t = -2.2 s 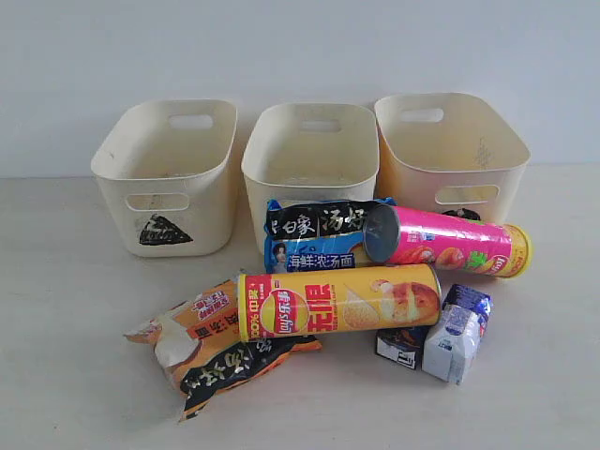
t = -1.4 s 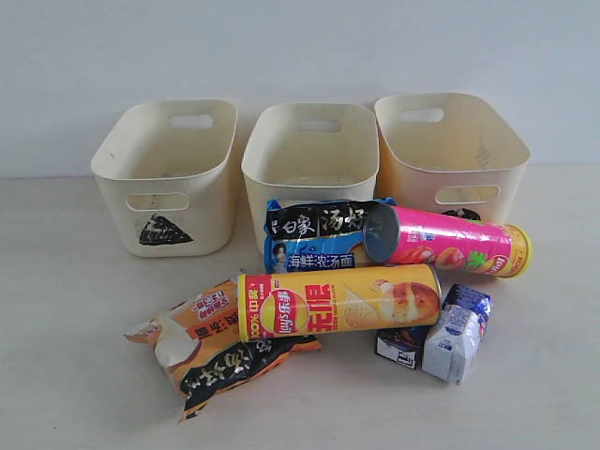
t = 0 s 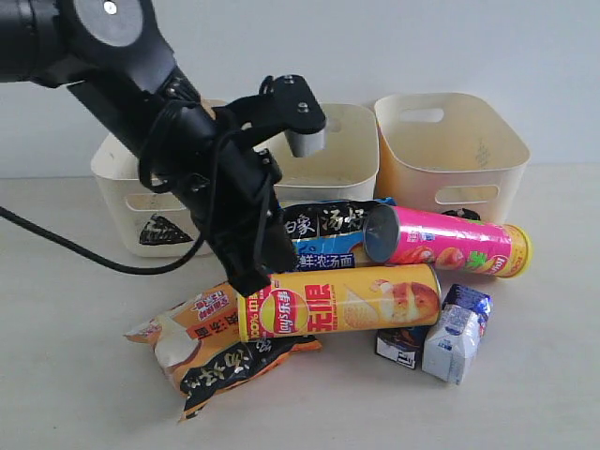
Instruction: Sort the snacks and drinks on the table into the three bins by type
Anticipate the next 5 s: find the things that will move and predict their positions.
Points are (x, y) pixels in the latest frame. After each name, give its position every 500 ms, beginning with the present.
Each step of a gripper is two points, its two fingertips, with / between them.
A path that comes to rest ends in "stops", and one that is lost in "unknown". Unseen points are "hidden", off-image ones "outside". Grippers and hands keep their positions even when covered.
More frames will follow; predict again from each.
yellow chips can: (339, 301) (339, 301) (339, 301) (339, 301) (339, 301) (338, 290) (325, 294) (302, 304) (275, 259) (227, 176) (179, 93)
pink chips can: (447, 242) (447, 242) (447, 242) (447, 242) (447, 242) (448, 240) (449, 246) (450, 258) stops
robot's left gripper: (288, 261)/(289, 265) (315, 260)/(331, 326) (329, 270)/(341, 359) (331, 262)/(343, 348) (331, 275)/(341, 355) (331, 284)/(337, 338) (318, 271)/(323, 328) (296, 301)/(296, 359) (271, 235)/(276, 296) (162, 104)/(200, 141) (151, 60)/(197, 76)

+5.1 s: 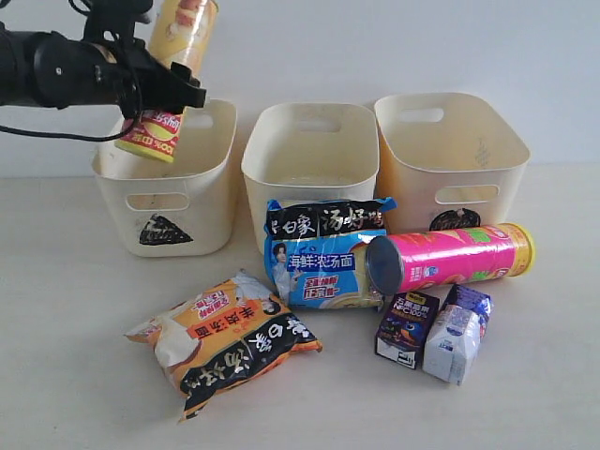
yellow chips can: (170, 76) (176, 113) (182, 150) (187, 179) (187, 179) (187, 179) (187, 179) (187, 179) (187, 179) hidden hidden
robot's left gripper: (149, 72)/(194, 86) (144, 109)/(186, 120) (140, 104)/(187, 115) (151, 105)/(170, 110) (153, 96)/(156, 97) (230, 139)/(233, 142) (342, 187)/(344, 191) (437, 260)/(439, 265) (465, 255)/(491, 325) (457, 235)/(484, 299) (450, 231)/(477, 291)

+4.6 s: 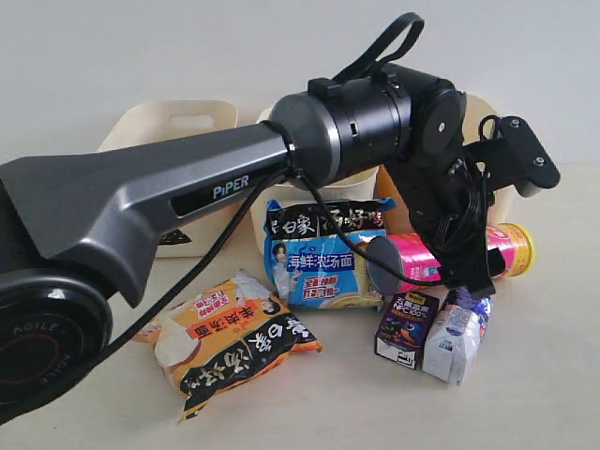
pink chips can: (450, 258) (453, 260) (454, 261) (454, 261) (458, 251) (463, 235) (472, 206) (465, 178) (388, 165) (249, 117) (149, 76)
robot's left gripper: (454, 225)/(481, 287) (449, 236)/(476, 296) (444, 236)/(470, 295) (435, 240)/(460, 298) (428, 244)/(449, 293) (434, 226)/(455, 276) (462, 195)/(487, 251) (443, 156)/(475, 215) (367, 147)/(406, 210) (198, 99)/(253, 151) (88, 57)/(152, 79)

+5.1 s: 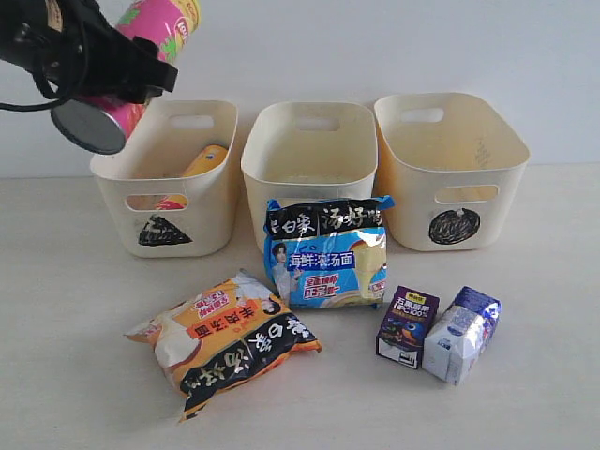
pink chips can: (129, 67) (162, 82) (164, 112) (167, 153) (154, 170) stops
robot's left gripper: (99, 69)/(158, 87) (133, 91)/(182, 99) (139, 117)/(184, 125) (136, 122)/(189, 131) (130, 111)/(179, 119) (134, 99)/(138, 100) (144, 149)/(147, 150) (279, 227)/(282, 231) (366, 286)/(369, 291) (425, 296)/(484, 373) (459, 318)/(517, 395)

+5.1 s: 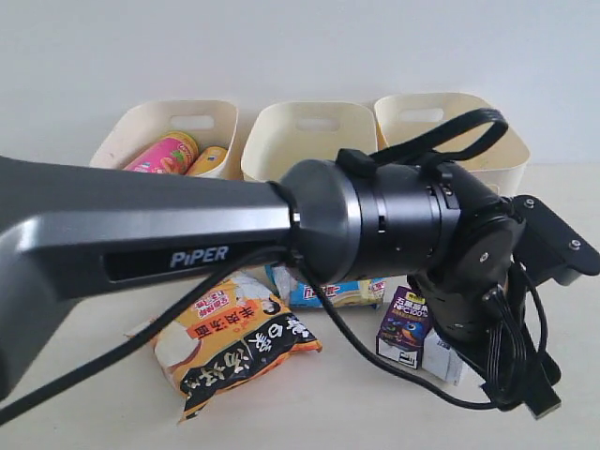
white and blue milk carton: (461, 336) (461, 336) (462, 337) (465, 342) (473, 350) (468, 349) (469, 348) (470, 347) (470, 346) (463, 344) (456, 318)
robot's left gripper: (458, 314)/(515, 391) (430, 294)/(488, 355) (435, 307)/(496, 364) (444, 326)/(502, 387) (475, 326)/(539, 393) (456, 316)/(511, 383) (450, 285)/(509, 342) (446, 277)/(505, 328) (447, 292)/(506, 341) (468, 310)/(502, 340) (496, 270)/(533, 302)

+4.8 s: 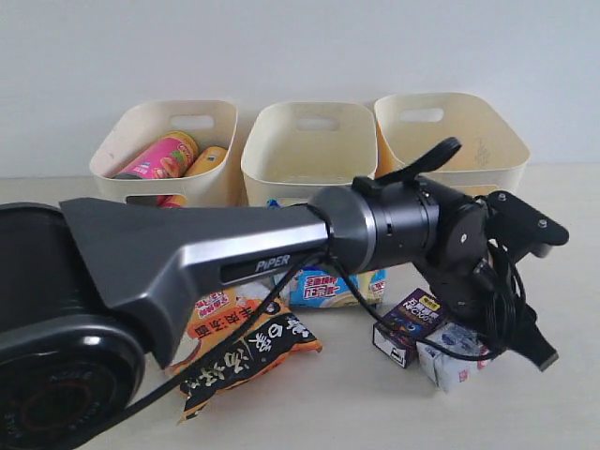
white and blue milk carton: (463, 346) (441, 263) (373, 168) (335, 127) (310, 150) (312, 185) (303, 181) (300, 180) (300, 180) hidden hidden
robot's left gripper: (480, 312)/(514, 344) (473, 219)/(512, 249) (395, 123)/(429, 149) (346, 67)/(377, 92) (323, 108)/(350, 130) (316, 110)/(358, 143) (312, 117)/(317, 122) (390, 171)/(393, 174) (408, 302)/(411, 305) (390, 302)/(449, 381) (377, 312)/(432, 377)

